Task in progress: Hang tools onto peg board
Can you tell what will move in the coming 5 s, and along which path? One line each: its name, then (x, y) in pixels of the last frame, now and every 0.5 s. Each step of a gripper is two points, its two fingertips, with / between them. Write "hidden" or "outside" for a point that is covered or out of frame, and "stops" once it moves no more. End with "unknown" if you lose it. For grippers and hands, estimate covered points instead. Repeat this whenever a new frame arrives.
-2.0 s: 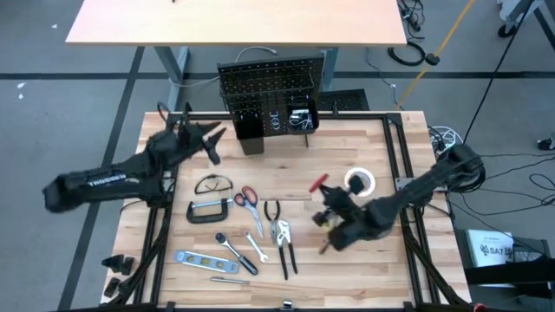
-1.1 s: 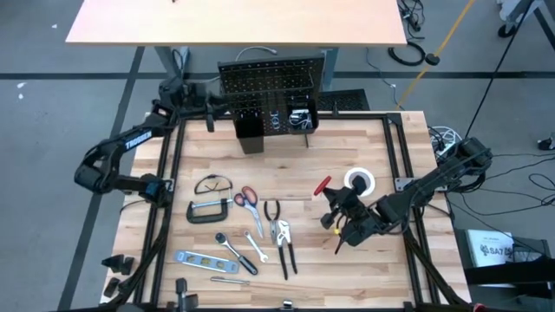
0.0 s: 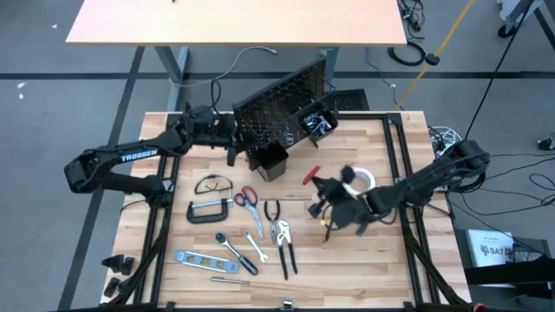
red-handled tool: (311, 175) (290, 147) (289, 137) (290, 134) (291, 131) (291, 128) (291, 128) (291, 129) (290, 129) stops
robot's right gripper: (309, 176)/(309, 176) (290, 147)/(290, 147) (290, 134)/(290, 134) (290, 130)/(290, 130) (290, 131)/(290, 131) (290, 131)/(290, 131) (291, 132)/(291, 131) (289, 133)/(292, 130) stops

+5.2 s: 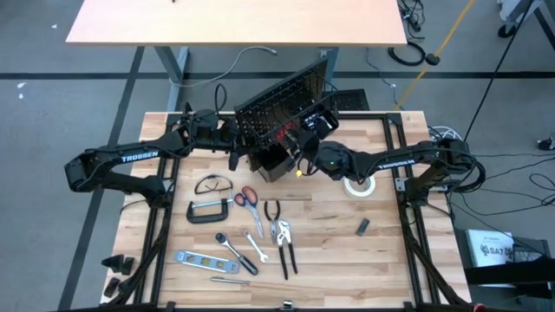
red-handled tool: (284, 130) (280, 132) (285, 143) (309, 182) (333, 221) (348, 244) hidden hidden (359, 242) hidden hidden
robot's right gripper: (283, 132)/(286, 129) (279, 133)/(282, 131) (278, 141)/(278, 141) (305, 191)/(305, 191) (339, 232)/(341, 224) (341, 239)/(343, 231) (346, 240)/(339, 237) (346, 222)/(340, 226) (343, 230)/(339, 236) (346, 233)/(342, 239) (343, 240)/(343, 240)

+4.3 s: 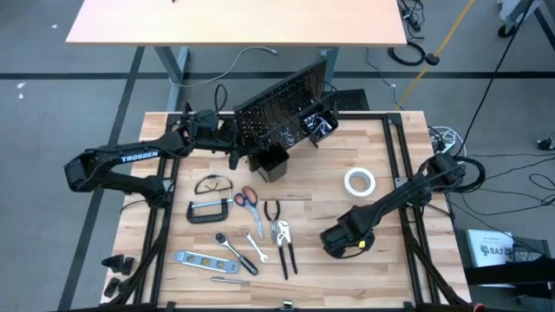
red-handled tool: hidden hidden hidden (284, 204) (284, 162) (283, 141) (287, 135) (292, 132) stops
robot's right gripper: (344, 231)/(340, 238) (345, 236)/(344, 237) (333, 245)/(333, 245) (286, 199)/(286, 199) (286, 155)/(286, 155) (282, 141)/(282, 141) (287, 131)/(287, 131) (291, 134)/(291, 134) (296, 134)/(296, 134) stops

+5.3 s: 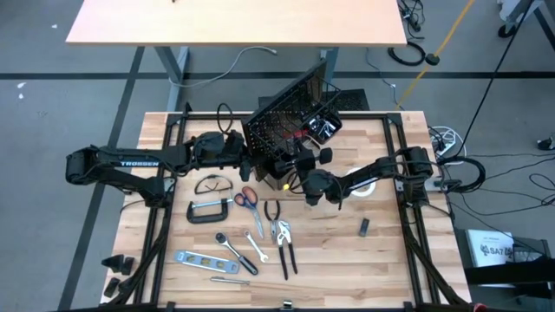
red-handled tool: (296, 134) (296, 137) (297, 141) (296, 143) (294, 147) (292, 146) (294, 143) (290, 140) (285, 137) (279, 132) (273, 127)
black pegboard with bins: (290, 123) (290, 123) (290, 123) (290, 123) (290, 123) (290, 123) (290, 123) (285, 120) (277, 116) (272, 111) (268, 107)
robot's left gripper: (263, 153)/(265, 157) (263, 152)/(265, 157) (263, 152)/(265, 157) (263, 152)/(265, 157) (263, 152)/(265, 156) (263, 151)/(265, 156) (262, 151)/(265, 156) (259, 149)/(262, 153) (244, 137)/(247, 142) (237, 129)/(239, 135) (233, 120)/(235, 126)
robot's right gripper: (296, 139)/(296, 139) (294, 138)/(298, 138) (292, 141)/(302, 139) (288, 142)/(299, 139) (286, 143)/(295, 140) (284, 156)/(292, 151) (279, 173)/(285, 165) (288, 187)/(293, 177) (305, 189)/(308, 178) (312, 182)/(316, 171) (316, 176)/(319, 165)

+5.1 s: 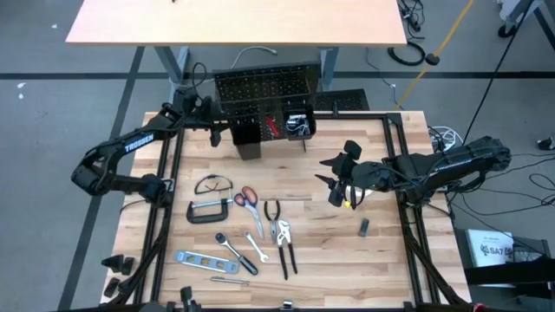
robot's left gripper: (233, 118)/(235, 124) (237, 112)/(239, 117) (229, 112)/(230, 117) (218, 113)/(220, 119) (231, 156)/(230, 163) (245, 194)/(244, 201) (256, 212)/(255, 219) (259, 220)/(258, 227) (240, 243)/(237, 250) (233, 246)/(229, 252) (231, 242)/(227, 248)
robot's right gripper: (316, 174)/(320, 163) (317, 167)/(322, 156) (318, 168)/(323, 157) (321, 169)/(326, 159) (318, 171)/(323, 161) (310, 178)/(314, 168) (305, 183)/(309, 173) (301, 186)/(305, 177) stops

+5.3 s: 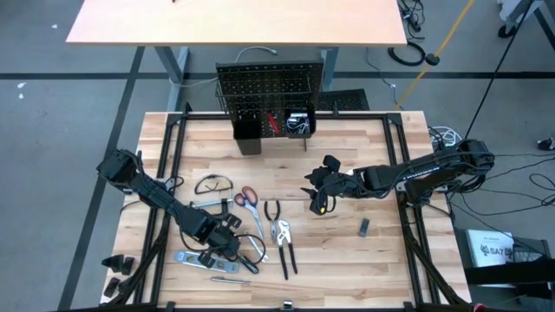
robot's left gripper: (232, 241)/(229, 245) (238, 242)/(236, 245) (224, 245)/(219, 255) (212, 256)/(209, 267) (209, 259)/(206, 270) (212, 256)/(210, 267) (219, 262)/(217, 273) (221, 258)/(220, 269) (215, 258)/(213, 269) (212, 254)/(208, 274) (202, 253)/(198, 272)

